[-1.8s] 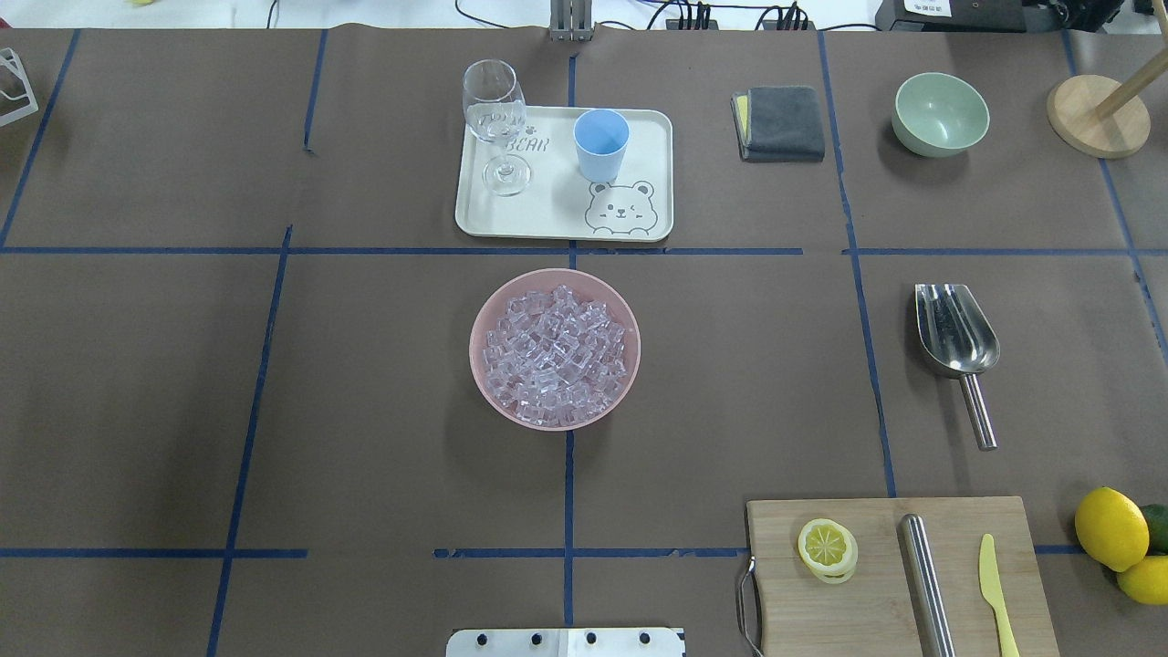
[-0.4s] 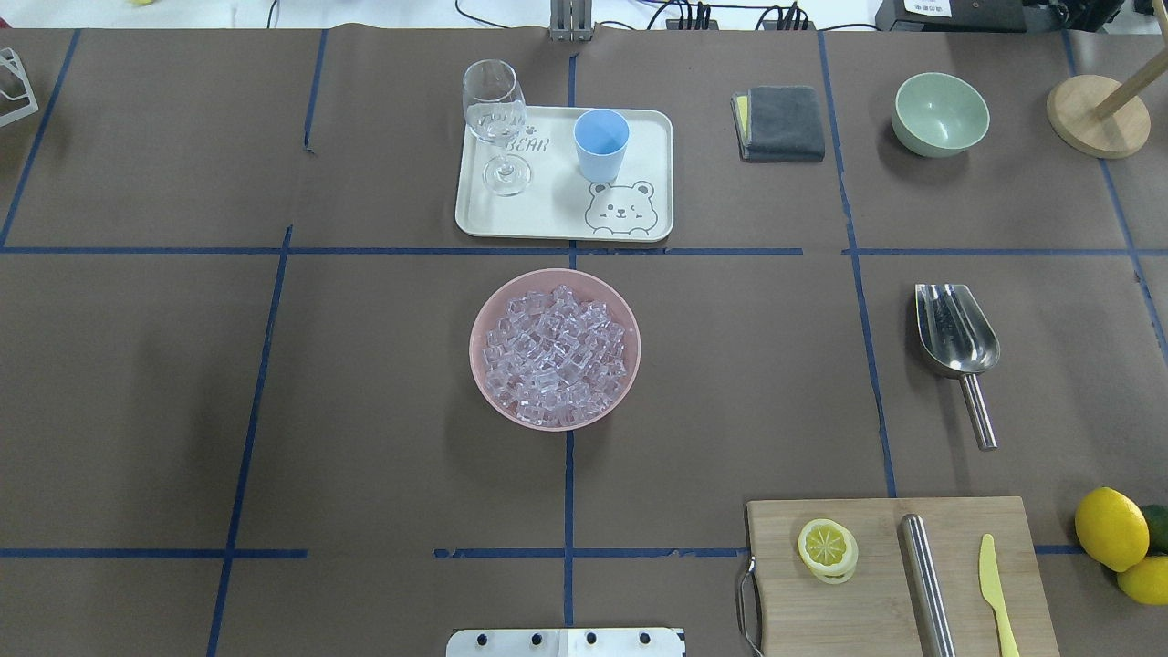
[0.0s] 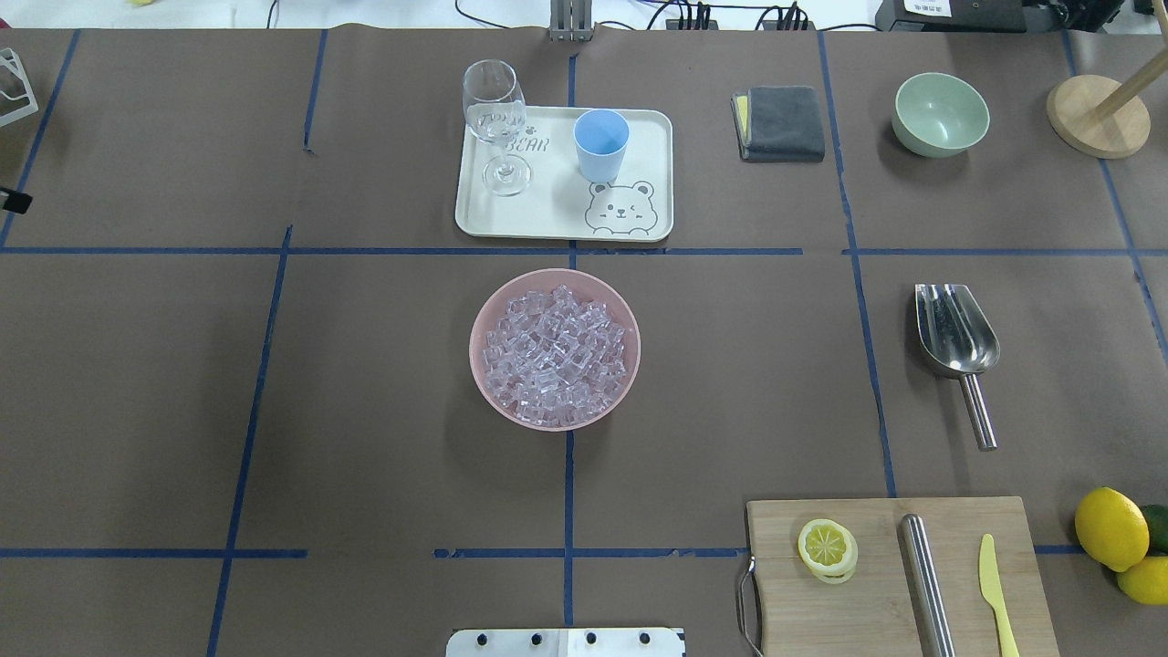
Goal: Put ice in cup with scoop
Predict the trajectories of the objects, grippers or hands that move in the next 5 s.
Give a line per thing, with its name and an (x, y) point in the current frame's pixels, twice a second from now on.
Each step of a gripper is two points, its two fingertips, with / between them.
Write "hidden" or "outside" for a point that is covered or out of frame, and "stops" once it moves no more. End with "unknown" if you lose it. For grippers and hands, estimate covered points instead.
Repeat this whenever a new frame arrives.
metal scoop: (960, 349) (960, 349) (960, 349) (960, 349) (960, 349) (960, 349) (960, 349) (960, 349) (962, 345) (977, 315) (971, 251)
robot's left gripper: outside/(19, 204) (94, 163)/(124, 210) (136, 169)/(162, 221) (164, 176)/(191, 228) (167, 175)/(195, 227) (167, 176)/(195, 228) (168, 176)/(196, 228) (166, 176)/(194, 228) (166, 176)/(194, 228) (169, 177)/(197, 229) (252, 228)/(270, 283)
robot's right gripper: outside (1163, 214)/outside (1053, 282)/(1123, 299) (989, 380)/(1060, 391) (958, 407)/(1028, 413) (940, 403)/(1008, 409) (935, 414)/(997, 418) (943, 419)/(978, 421) (952, 419)/(967, 420) (963, 396)/(979, 398) (945, 342)/(962, 344)

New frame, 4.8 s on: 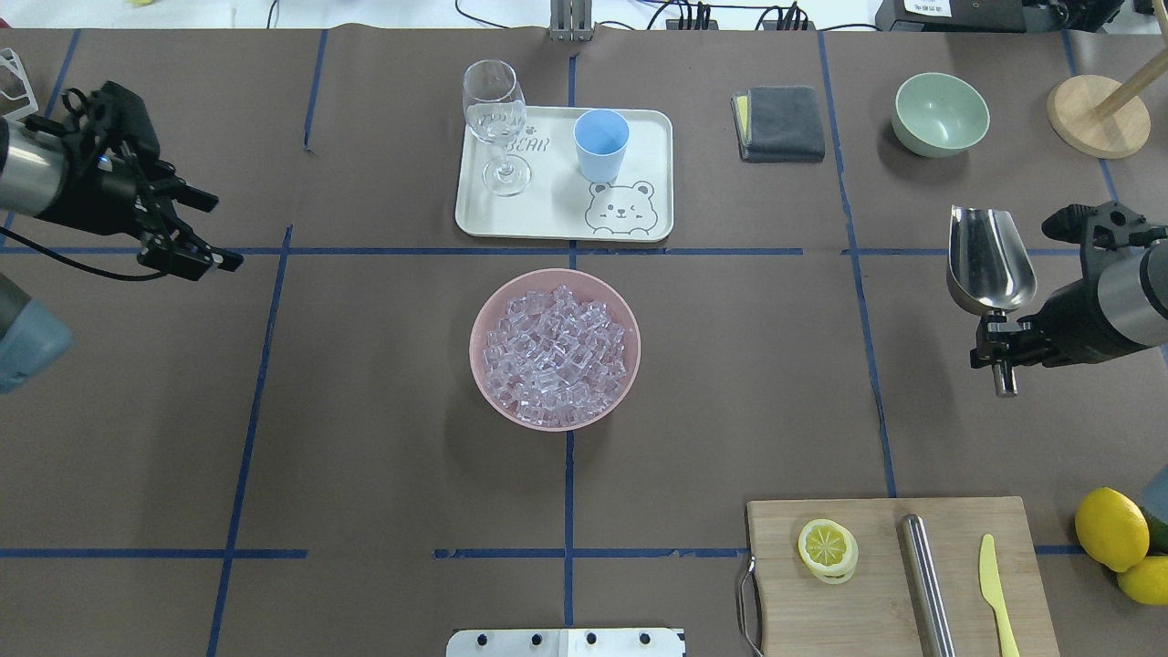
metal scoop: (993, 281) (937, 204) (881, 128) (849, 128) (824, 156) (797, 194) (777, 228) (756, 245) (729, 251) (721, 261) (718, 281)
robot's left gripper: (214, 206)/(236, 260) (273, 239)/(290, 295) (286, 236)/(303, 291) (296, 230)/(315, 285) (314, 237)/(331, 294) (369, 275)/(381, 335) (429, 288)/(439, 355) (451, 313)/(459, 380) (456, 332)/(463, 398) (467, 340)/(474, 407) (477, 340)/(485, 405)
robot's right gripper: (970, 361)/(986, 364) (888, 297)/(905, 298) (854, 216)/(872, 215) (874, 198)/(890, 193) (871, 233)/(884, 223) (852, 275)/(865, 263) (844, 297)/(856, 283) (829, 317)/(839, 302) (809, 309)/(818, 293) (803, 318)/(811, 301) (799, 335)/(808, 318)

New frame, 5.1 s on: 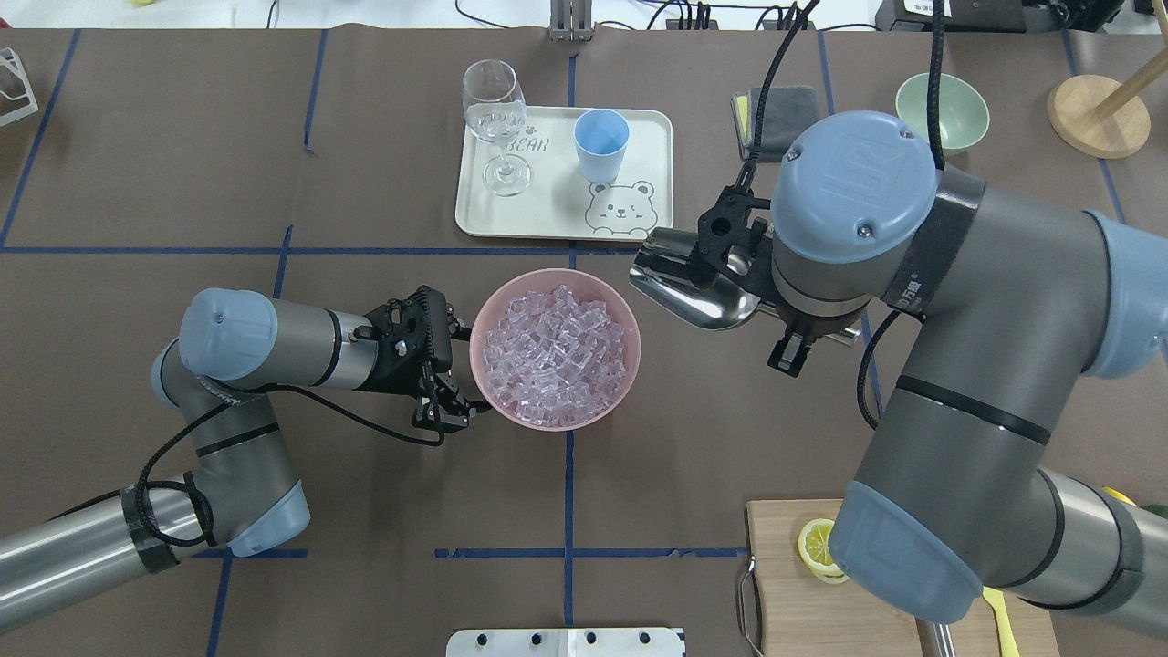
metal scoop: (717, 285) (711, 296) (704, 307) (695, 312) (684, 314) (673, 316) (653, 320) (631, 325) stops
robot's right gripper: (800, 338)/(809, 320) (809, 341)/(815, 322) (804, 306)/(805, 286) (765, 302)/(762, 282) (776, 289)/(771, 270) (768, 302)/(763, 282) (754, 312)/(748, 294) (717, 311)/(712, 292) stops

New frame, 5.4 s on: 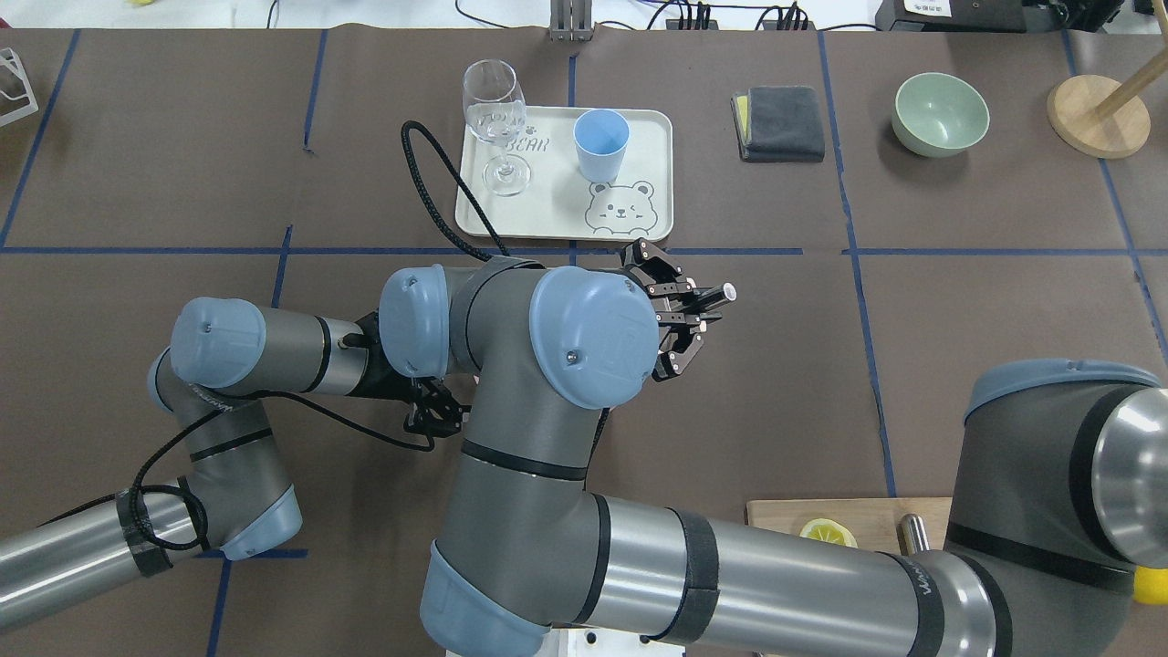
metal scoop: (624, 327) (617, 329) (609, 332) (604, 334) (600, 336) (605, 340) (615, 342) (620, 340) (619, 331) (614, 320) (620, 297)
pink bowl of ice: (555, 349) (555, 349) (555, 349) (555, 349) (555, 349) (557, 347) (570, 341) (579, 336) (576, 336) (563, 342) (555, 345)
small portion of clear ice cubes: hidden hidden hidden hidden hidden hidden hidden (578, 344) (583, 334) (586, 326) (595, 306)
robot's right gripper: (714, 316)/(708, 298) (706, 320)/(701, 302) (694, 324)/(689, 306) (680, 328)/(675, 311) (670, 332)/(666, 316) (678, 332)/(673, 317) (708, 332)/(704, 317) (705, 337)/(702, 321) (705, 331)/(703, 315) (699, 332)/(697, 316) (705, 318)/(704, 301)

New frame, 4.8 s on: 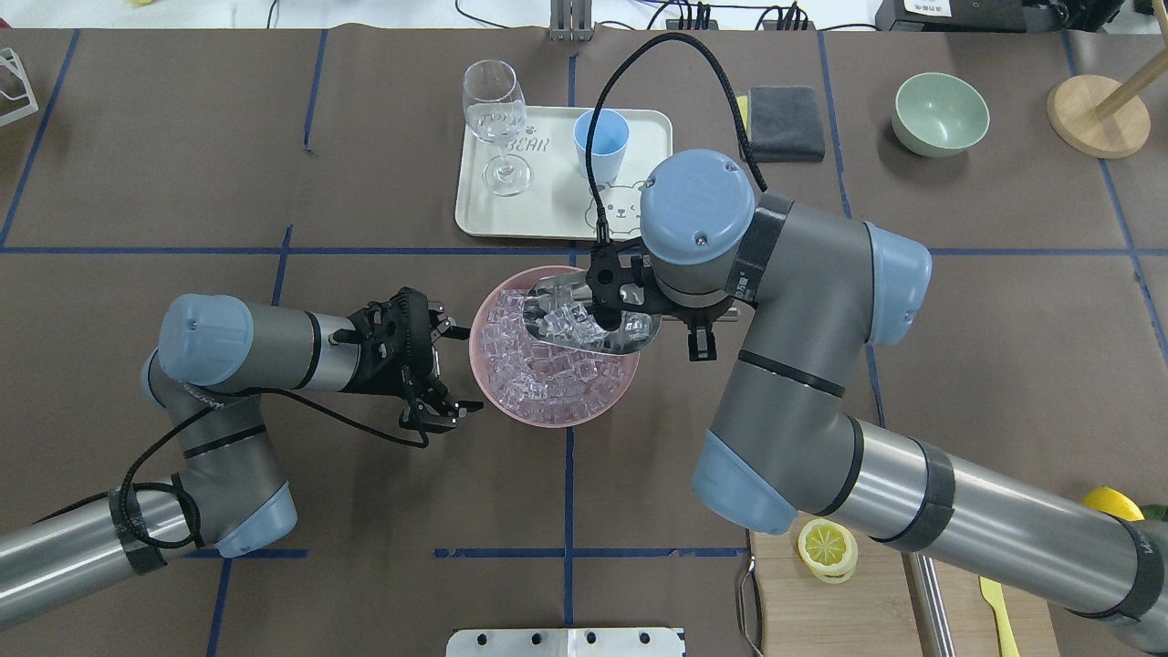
metal scoop: (611, 314) (640, 268) (691, 217) (731, 188) (734, 172) (695, 141) (673, 124) (668, 126) (671, 129) (680, 128) (687, 125)
small portion of clear ice cubes: (586, 323) (615, 275) (670, 222) (711, 191) (716, 175) (674, 133) hidden hidden hidden hidden hidden
robot's left gripper: (471, 338)/(478, 404) (471, 337)/(479, 404) (449, 319)/(458, 385) (339, 243)/(359, 308) (278, 202)/(310, 261) (246, 199)/(284, 252) (198, 179)/(240, 231) (171, 179)/(215, 229) (167, 180)/(212, 230) (162, 178)/(206, 228) (156, 174)/(202, 224)
robot's right gripper: (699, 328)/(697, 312) (723, 290)/(722, 274) (783, 254)/(785, 237) (819, 234)/(823, 218) (812, 230)/(819, 215) (766, 205)/(776, 192) (734, 181)/(744, 169) (740, 181)/(749, 167) (745, 187)/(753, 173) (758, 176)/(765, 162) (761, 163)/(767, 149)

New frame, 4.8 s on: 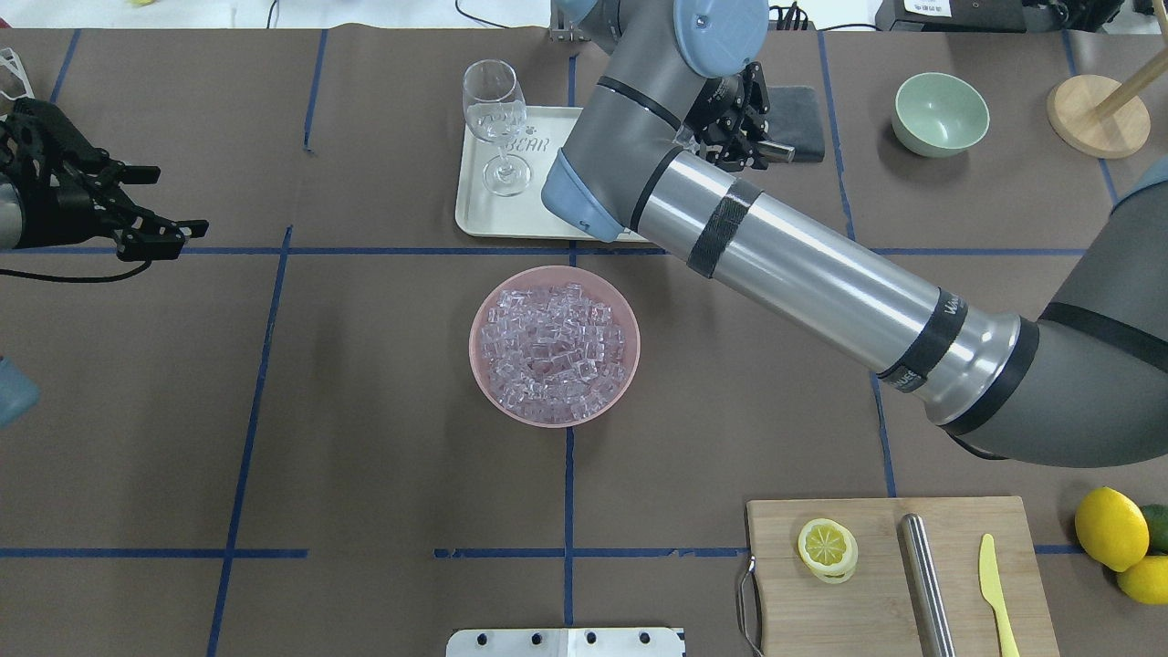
metal scoop: (686, 126) (689, 125) (691, 121) (694, 116) (696, 112) (700, 106) (709, 97) (739, 105) (783, 112) (859, 90) (936, 72)
small portion of clear ice cubes: hidden (672, 131) (667, 129) (659, 125) (653, 122) hidden hidden hidden (600, 146) stops
robot's left gripper: (159, 176)/(204, 226) (154, 173)/(199, 224) (151, 175)/(197, 225) (150, 175)/(196, 225) (150, 176)/(195, 226) (150, 177)/(196, 227) (150, 177)/(195, 227) (151, 179)/(196, 229) (152, 184)/(197, 233) (133, 195)/(179, 243) (112, 195)/(160, 244)
robot's right gripper: (761, 168)/(767, 153) (764, 157)/(769, 142) (771, 141)/(776, 125) (775, 125)/(779, 108) (781, 121)/(784, 105) (794, 112)/(796, 96) (802, 99)/(803, 82) (819, 104)/(820, 87) (874, 136)/(876, 119) (948, 155)/(957, 139) (1007, 159)/(1018, 145)

